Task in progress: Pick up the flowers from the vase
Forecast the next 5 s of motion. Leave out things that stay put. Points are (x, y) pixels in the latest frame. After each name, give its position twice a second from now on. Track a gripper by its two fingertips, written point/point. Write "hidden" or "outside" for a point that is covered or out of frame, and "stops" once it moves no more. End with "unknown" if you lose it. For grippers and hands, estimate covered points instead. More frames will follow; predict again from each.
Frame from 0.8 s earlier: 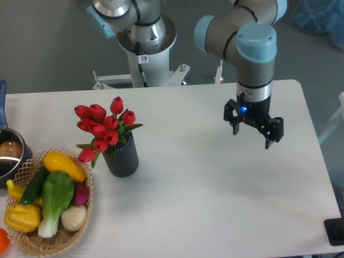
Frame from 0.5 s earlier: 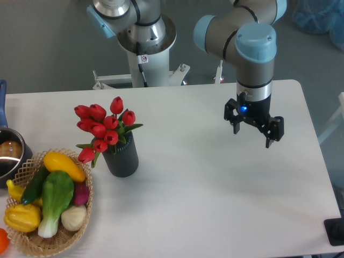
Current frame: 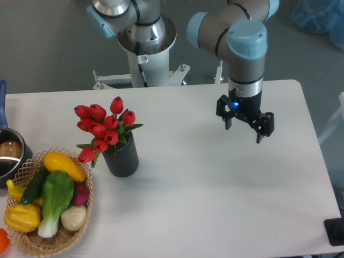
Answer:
red tulip bouquet: (106, 131) (106, 131) (106, 131) (106, 131) (106, 131) (106, 131) (105, 132) (104, 134) (104, 132) (107, 127) (111, 119)
gripper: (256, 140)/(228, 128) (236, 132)/(210, 120) (217, 131)/(192, 118) (173, 139)/(149, 121) (145, 136)/(122, 113) (128, 139)/(107, 114) (117, 140)/(105, 124) (112, 133)/(112, 133) (111, 132)/(111, 132) (111, 127)/(111, 127) (115, 120)/(115, 120)

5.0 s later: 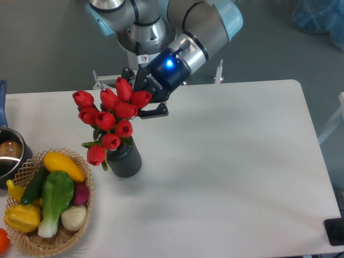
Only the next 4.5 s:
red tulip bouquet: (111, 119) (111, 109) (115, 98) (133, 80) (161, 67) (208, 69) (239, 85) (238, 115) (230, 131) (230, 132)
gripper: (115, 120)/(115, 120) (112, 111)/(112, 111) (116, 99)/(116, 99) (135, 82)/(135, 82) (160, 70)/(160, 70) (214, 62)/(214, 62) (241, 93)/(241, 93) (241, 120)/(241, 120) (240, 125)/(240, 125) (231, 121)/(231, 121)

